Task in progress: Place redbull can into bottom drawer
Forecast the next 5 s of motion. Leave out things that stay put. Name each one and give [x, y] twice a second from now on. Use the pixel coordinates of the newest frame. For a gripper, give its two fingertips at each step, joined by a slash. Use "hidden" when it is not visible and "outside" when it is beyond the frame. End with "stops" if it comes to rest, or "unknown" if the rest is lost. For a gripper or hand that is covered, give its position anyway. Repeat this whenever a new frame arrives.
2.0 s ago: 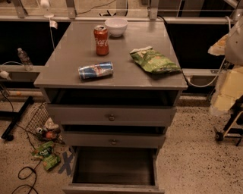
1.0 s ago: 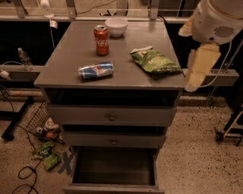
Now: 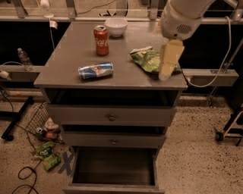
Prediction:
blue and silver Red Bull can: [96, 70] [96, 70] [96, 70] [96, 70] [96, 70] [96, 70] [96, 70] [100, 69] [110, 69] [118, 79] [121, 88]
robot gripper with yellow fingers: [163, 78]/[155, 31] [145, 80]/[138, 40] [132, 80]/[123, 45] [122, 79]/[113, 48] [115, 81]/[105, 52] [109, 82]/[98, 57] [104, 80]/[98, 63] [107, 77]/[103, 62] [117, 78]/[114, 63] [125, 89]/[123, 71] [127, 97]/[125, 80]

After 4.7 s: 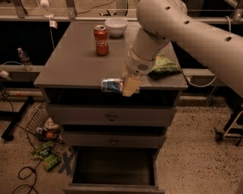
blue and silver Red Bull can: [120, 86] [121, 88] [122, 100] [124, 117] [126, 127] [130, 135] [129, 145] [128, 152] [126, 155] [123, 161] [121, 165]
robot gripper with yellow fingers: [126, 95]/[125, 78] [127, 99]/[126, 81] [128, 111]/[128, 93] [130, 129]/[130, 111] [132, 139]/[132, 121] [135, 146]/[136, 129] [135, 156]/[135, 139] [133, 162]/[133, 146] [131, 165]/[131, 149] [128, 171]/[128, 156] [126, 174]/[126, 160]

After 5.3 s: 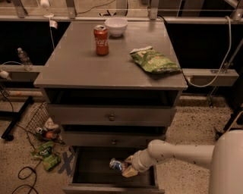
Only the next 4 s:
blue and silver Red Bull can: [120, 166] [118, 167] [115, 167] [113, 167] [114, 166] stops
robot gripper with yellow fingers: [125, 175]/[126, 161] [122, 175]/[123, 161] [119, 175]/[120, 162] [117, 175]/[118, 162] [118, 174]/[120, 162] [118, 174]/[121, 162] stops

